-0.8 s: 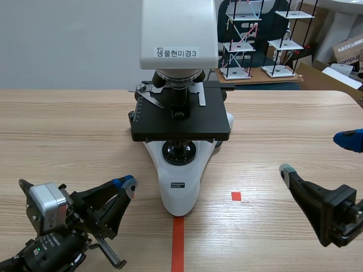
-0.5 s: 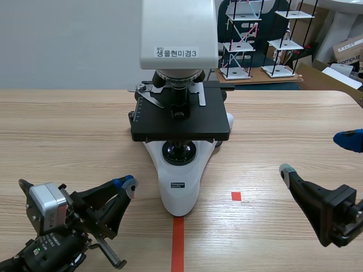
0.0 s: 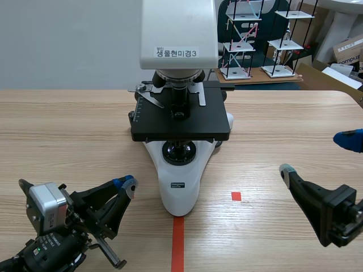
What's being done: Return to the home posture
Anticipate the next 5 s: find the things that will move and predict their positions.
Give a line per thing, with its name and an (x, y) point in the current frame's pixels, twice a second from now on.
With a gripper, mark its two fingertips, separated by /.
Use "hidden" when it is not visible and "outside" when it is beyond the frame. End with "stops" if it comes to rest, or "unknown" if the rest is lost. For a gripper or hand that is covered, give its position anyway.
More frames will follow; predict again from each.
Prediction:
robot's left gripper: (136, 188)/(136, 188) (136, 188)/(136, 188) (111, 190)/(111, 190) (66, 181)/(66, 181) (48, 156)/(61, 175) (32, 136)/(74, 195) stops

